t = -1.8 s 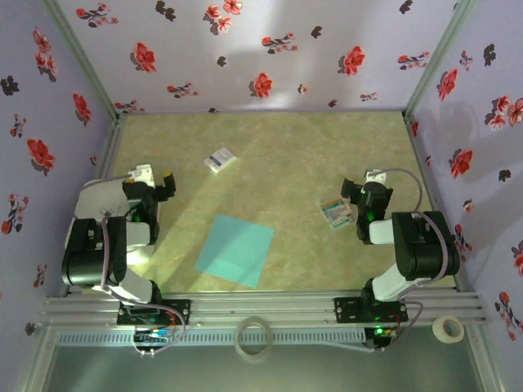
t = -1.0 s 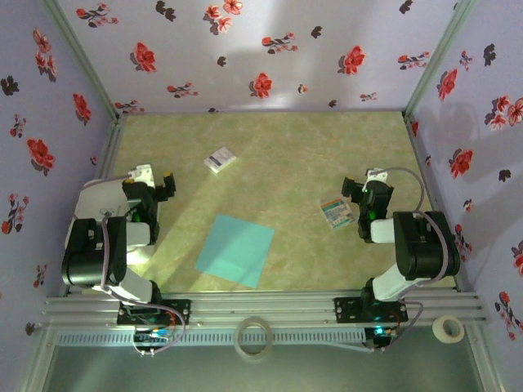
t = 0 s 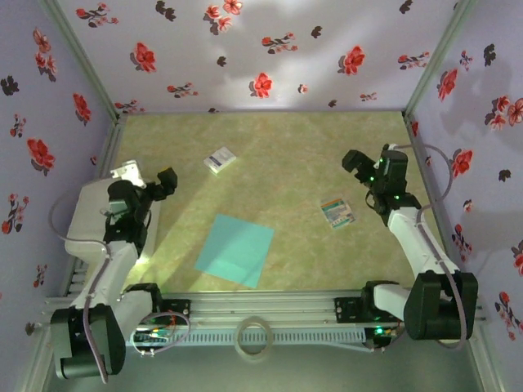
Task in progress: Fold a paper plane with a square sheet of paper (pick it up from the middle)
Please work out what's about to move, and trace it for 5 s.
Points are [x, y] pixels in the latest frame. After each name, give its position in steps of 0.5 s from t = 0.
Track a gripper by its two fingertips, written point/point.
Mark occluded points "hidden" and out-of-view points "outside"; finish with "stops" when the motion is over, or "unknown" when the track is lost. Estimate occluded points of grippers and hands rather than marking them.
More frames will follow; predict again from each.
turquoise square paper sheet: [235, 250] [235, 250] [235, 250] [235, 250] [242, 243] [249, 237] stops
robot's left gripper: [141, 175]/[168, 168] [203, 196]/[225, 195] [224, 224]/[245, 227] [235, 236]/[254, 240] [236, 240]/[255, 244] [248, 226]/[268, 225] [241, 220]/[263, 219] [236, 231]/[258, 231] [238, 228]/[258, 229] [237, 228]/[257, 229] [239, 224]/[260, 226]
robot's right gripper: [351, 156]/[373, 172] [321, 188]/[340, 201] [314, 200]/[334, 212] [313, 203]/[333, 216] [314, 204]/[334, 217] [316, 207]/[337, 221] [319, 211]/[339, 226] [317, 216]/[337, 232] [316, 216]/[337, 232] [315, 218]/[337, 234] [317, 221]/[338, 238]

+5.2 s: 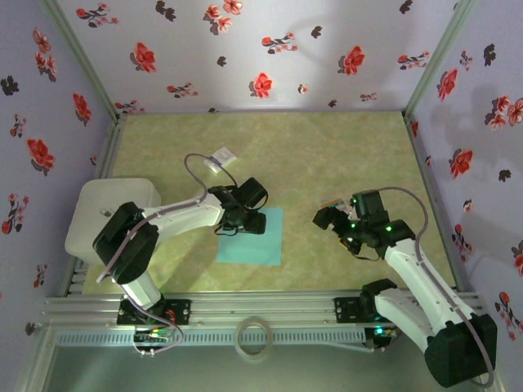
turquoise square paper sheet: [250, 235] [250, 235] [250, 235] [250, 235] [251, 235] [252, 234] [255, 230] [274, 216] [280, 217] [282, 221] [281, 224]
robot's left gripper: [238, 225]/[259, 227] [239, 231]/[262, 234] [239, 229]/[263, 232] [240, 231]/[264, 234] [241, 231]/[264, 234] [245, 231]/[260, 232] [250, 227]/[261, 227] [266, 213]/[276, 212] [274, 213]/[281, 210] [275, 220]/[281, 216] [271, 224]/[279, 220]
robot's right gripper: [317, 222]/[337, 239] [314, 221]/[335, 239] [311, 215]/[332, 232] [311, 215]/[332, 232] [311, 216]/[332, 232] [312, 213]/[333, 229] [320, 207]/[341, 224] [321, 206]/[342, 223] [320, 205]/[340, 222] [313, 206]/[332, 223] [310, 205]/[329, 222]

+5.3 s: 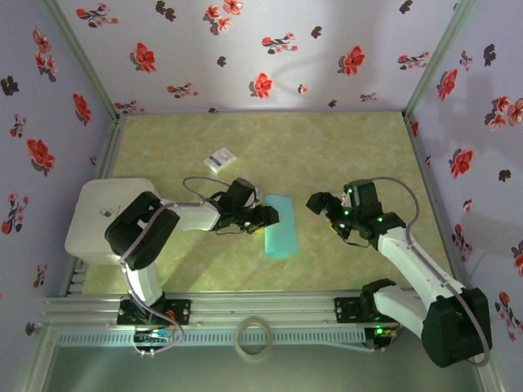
robot's left gripper: [267, 226]/[278, 221] [259, 226]/[271, 222] [255, 226]/[268, 223] [255, 226]/[269, 224] [255, 226]/[270, 225] [255, 226]/[269, 225] [254, 226]/[269, 225] [254, 226]/[269, 225] [254, 226]/[269, 225] [254, 226]/[269, 225] [244, 219]/[261, 218]
robot's right gripper: [309, 205]/[327, 222] [303, 207]/[321, 224] [300, 208]/[319, 224] [300, 209]/[319, 225] [299, 210]/[318, 226] [299, 210]/[318, 226] [298, 213]/[316, 228] [296, 228]/[299, 230] [284, 224]/[284, 224] stops

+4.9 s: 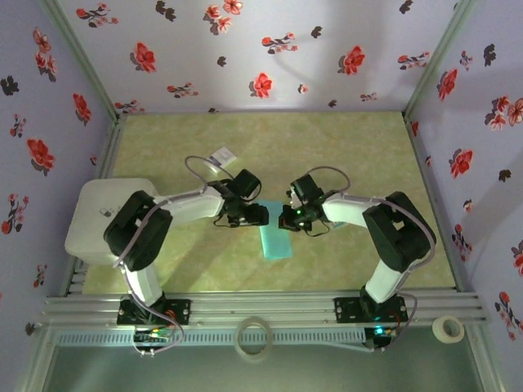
robot's left gripper: [247, 223]/[264, 222] [247, 212]/[255, 211] [250, 219]/[262, 215] [255, 220]/[266, 216] [258, 224]/[269, 220] [258, 226]/[267, 223] stops
robot's right gripper: [281, 227]/[282, 227] [282, 226]/[282, 226] [283, 226]/[284, 226] [283, 226]/[283, 226] [282, 226]/[282, 226] [281, 225]/[282, 225] [290, 215]/[295, 217] [301, 216]/[305, 218] stops

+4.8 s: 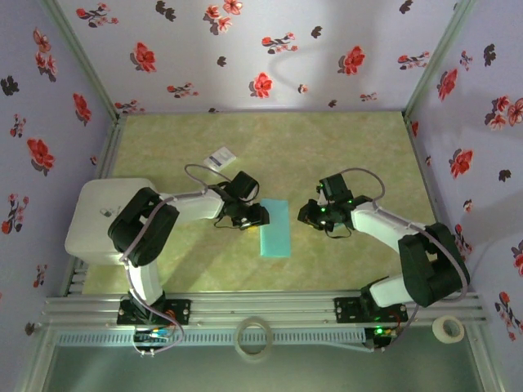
robot's left gripper: [257, 226]/[266, 223] [257, 226]/[266, 223] [257, 226]/[266, 224] [257, 226]/[266, 224] [257, 226]/[266, 224] [257, 226]/[266, 224] [255, 224]/[267, 222] [257, 207]/[262, 206] [269, 214]/[269, 214] [268, 224]/[268, 224] [267, 225]/[267, 225]
robot's right gripper: [300, 218]/[305, 221] [299, 219]/[304, 222] [294, 224]/[297, 226] [294, 224]/[297, 226] [289, 224]/[290, 224] [281, 226]/[282, 226] stops

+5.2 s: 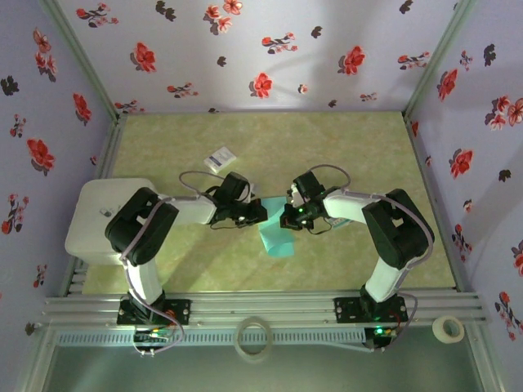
robot's left gripper: [267, 219]/[268, 219] [265, 218]/[265, 217] [266, 209]/[267, 209] [262, 209]/[263, 209] [259, 203]/[260, 202] [252, 196]/[254, 195] [269, 214]/[270, 213] [269, 225]/[270, 225] [263, 232]/[264, 232] [266, 230]/[267, 230] [265, 238]/[267, 238]

